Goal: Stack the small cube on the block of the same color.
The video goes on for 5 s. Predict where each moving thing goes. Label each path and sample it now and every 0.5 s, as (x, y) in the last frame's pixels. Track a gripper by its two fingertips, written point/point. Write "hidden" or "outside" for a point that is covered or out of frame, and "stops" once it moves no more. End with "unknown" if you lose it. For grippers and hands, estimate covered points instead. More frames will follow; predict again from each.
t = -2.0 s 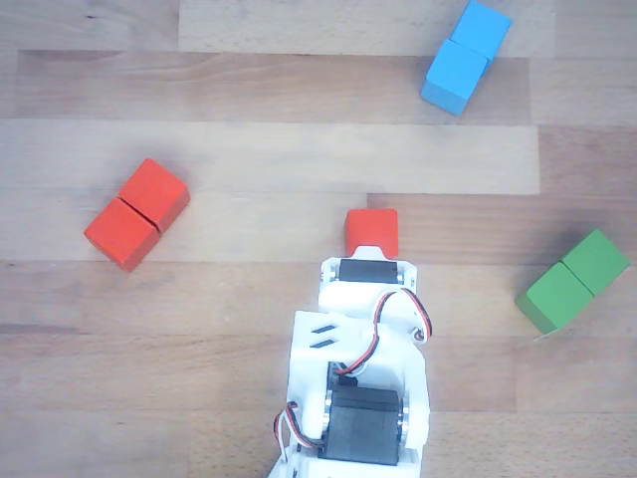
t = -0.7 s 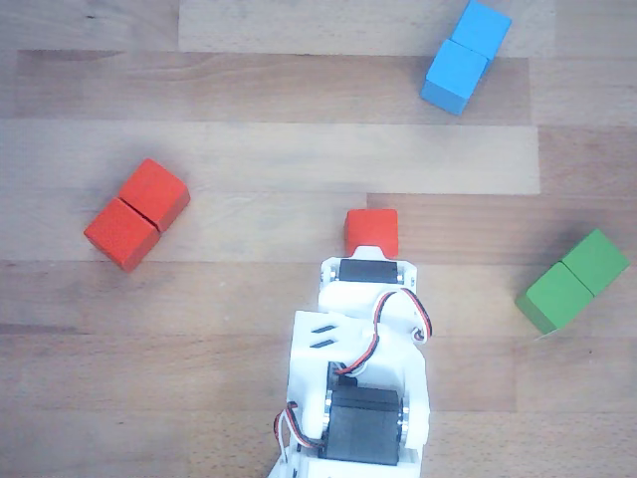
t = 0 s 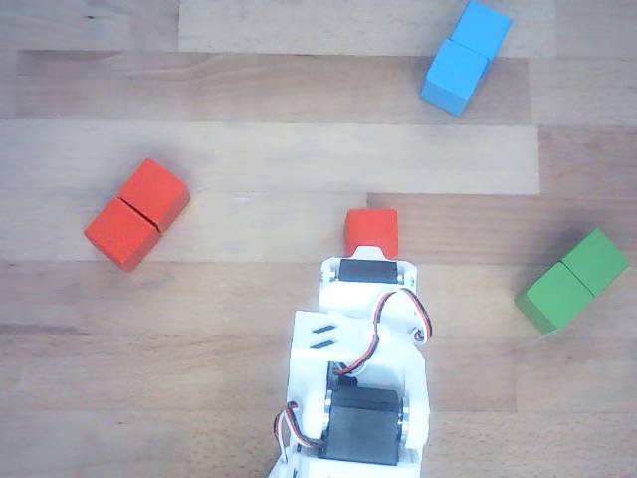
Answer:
robot gripper: (367, 249)/(366, 261) (367, 249)/(366, 261) (371, 238)/(370, 250) (380, 199)/(379, 211) (383, 197)/(382, 210) (383, 214)/(382, 227) (384, 203)/(382, 239) (386, 173)/(381, 243) (382, 186)/(378, 252) (378, 197)/(374, 258) (377, 205)/(373, 257)

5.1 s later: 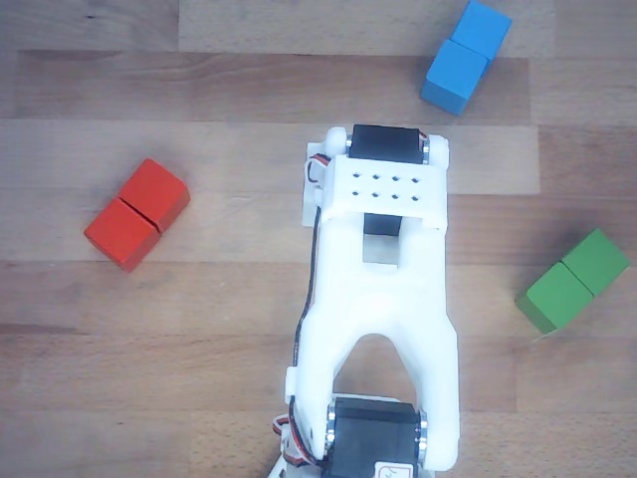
robot gripper: (376, 206)/(373, 257) (376, 214)/(373, 257) (376, 214)/(373, 257) (381, 194)/(378, 240) (385, 158)/(382, 208) (276, 156)/(287, 203) (152, 181)/(180, 222) (95, 199)/(130, 235) (104, 177)/(135, 215) (109, 178)/(140, 214) (108, 173)/(141, 214)

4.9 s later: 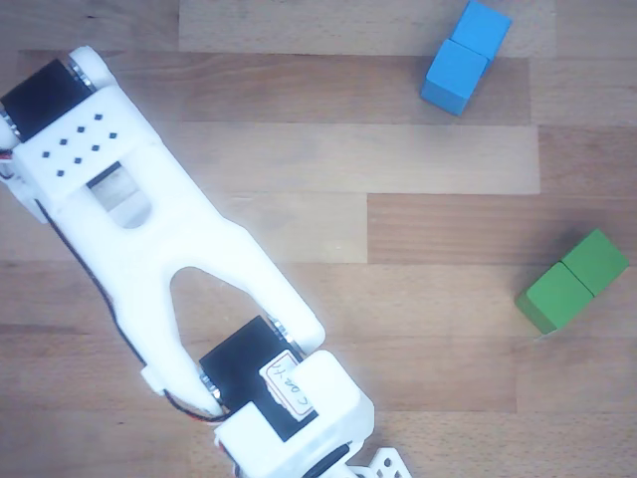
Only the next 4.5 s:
robot gripper: (110, 176)/(141, 214) (97, 161)/(141, 214) (198, 107)/(221, 168) (277, 119)/(290, 164) (356, 131)/(360, 159) (385, 175)/(384, 191) (364, 229)/(363, 242) (364, 243)/(363, 256) stops

